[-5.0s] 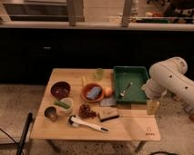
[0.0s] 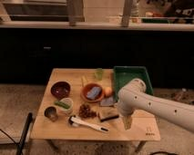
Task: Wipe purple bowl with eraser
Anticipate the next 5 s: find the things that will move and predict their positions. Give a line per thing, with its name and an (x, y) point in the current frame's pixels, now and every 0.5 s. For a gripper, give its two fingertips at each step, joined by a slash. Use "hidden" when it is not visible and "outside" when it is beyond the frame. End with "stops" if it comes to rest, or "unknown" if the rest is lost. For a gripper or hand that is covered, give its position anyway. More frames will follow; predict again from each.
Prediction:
robot's right gripper: (127, 128)/(117, 108) (126, 128)/(116, 109) (126, 129)/(117, 109) (125, 129)/(117, 109) (122, 127)/(112, 108) (119, 125)/(110, 107) (119, 126)/(110, 108) (116, 125)/(108, 110) (111, 119)/(109, 115) (112, 116)/(112, 115) (113, 114)/(112, 113)

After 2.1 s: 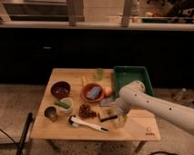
beige and black eraser: (109, 114) (109, 114) (109, 114) (110, 114) (110, 114) (111, 114) (111, 113) (110, 111) (109, 109) (107, 107) (106, 105)
robot's right gripper: (121, 126)/(112, 108) (119, 125)/(109, 107) (118, 126)/(110, 108) (115, 124)/(108, 111) (111, 118)/(110, 115) (112, 116)/(112, 115) (113, 114)/(112, 113) (113, 112)/(110, 107) (110, 108)/(109, 105) (109, 106)/(107, 103) (107, 104)/(106, 101)

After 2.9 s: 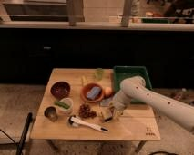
beige and black eraser: (111, 114) (110, 112) (109, 110) (108, 107) (107, 105) (105, 103) (104, 101) (103, 99) (102, 97) (101, 95) (99, 93)
robot's right gripper: (113, 114)/(112, 113) (113, 112)/(111, 108) (110, 109)/(109, 106) (108, 106)/(107, 104) (108, 105)/(106, 102) (106, 103)/(105, 100) (105, 101)/(104, 99) (104, 100)/(102, 97) (101, 99)/(100, 96) (100, 97)/(99, 94) (99, 95)/(99, 92)

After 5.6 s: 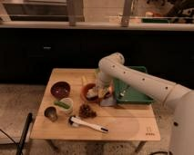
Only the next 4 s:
beige and black eraser: (99, 93) (94, 92) (90, 91) (86, 90) (82, 88) (77, 87) (73, 86) stops
robot's right gripper: (100, 94)/(99, 91) (96, 92)/(95, 90) (83, 90)/(81, 87) (75, 87)/(73, 85) stops

